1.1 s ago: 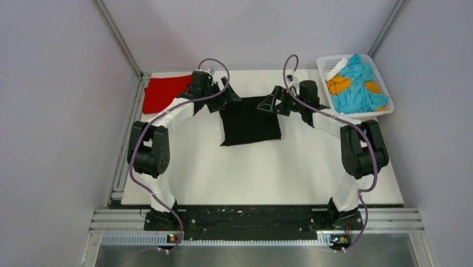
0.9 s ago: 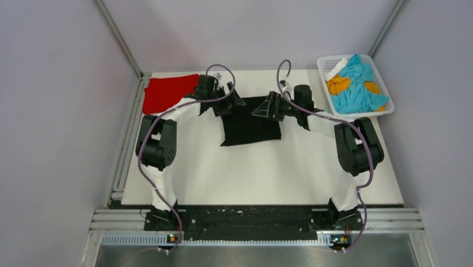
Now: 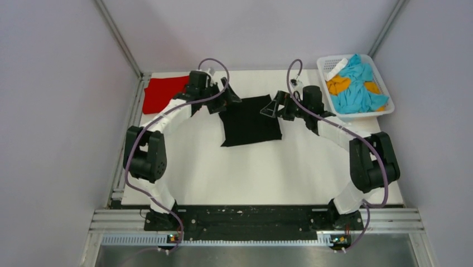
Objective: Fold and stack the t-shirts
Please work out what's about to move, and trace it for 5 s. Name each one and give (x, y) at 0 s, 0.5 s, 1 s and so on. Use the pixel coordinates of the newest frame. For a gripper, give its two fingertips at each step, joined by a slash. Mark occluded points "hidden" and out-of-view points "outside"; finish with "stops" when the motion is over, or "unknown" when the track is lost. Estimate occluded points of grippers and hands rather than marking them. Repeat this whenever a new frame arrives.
folded black t-shirt: (251, 121) (251, 121) (251, 121) (252, 121) (258, 120) (219, 102) (197, 89) (183, 80) (175, 75) (170, 80) (165, 89)
robot's left gripper: (226, 109)/(240, 101) (233, 133)/(246, 125) (214, 121)/(230, 114) (217, 123)/(231, 117) (239, 114)/(239, 114) (203, 92)/(203, 92) (177, 71)/(178, 71) (169, 58)/(170, 58) (165, 52)/(165, 52) (158, 67)/(158, 67) (140, 75)/(158, 75)
robot's right gripper: (261, 112)/(273, 114) (255, 113)/(267, 118) (269, 103)/(284, 105) (287, 125)/(305, 126) (290, 125)/(309, 127) (296, 125)/(315, 128) (300, 123)/(321, 128) (301, 124)/(321, 129) stops

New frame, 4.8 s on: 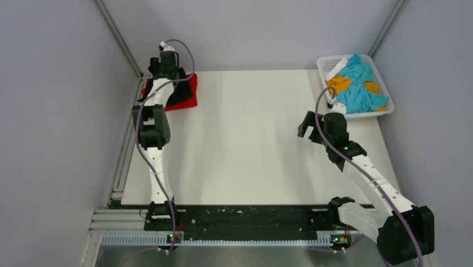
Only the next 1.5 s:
robot's left gripper: (154, 77)/(155, 77) (144, 73)/(163, 68) (195, 104)/(213, 98) (188, 139)/(207, 134)
robot's right gripper: (300, 127)/(321, 132) (300, 128)/(321, 133) (303, 134)/(323, 140) (303, 137)/(323, 143)

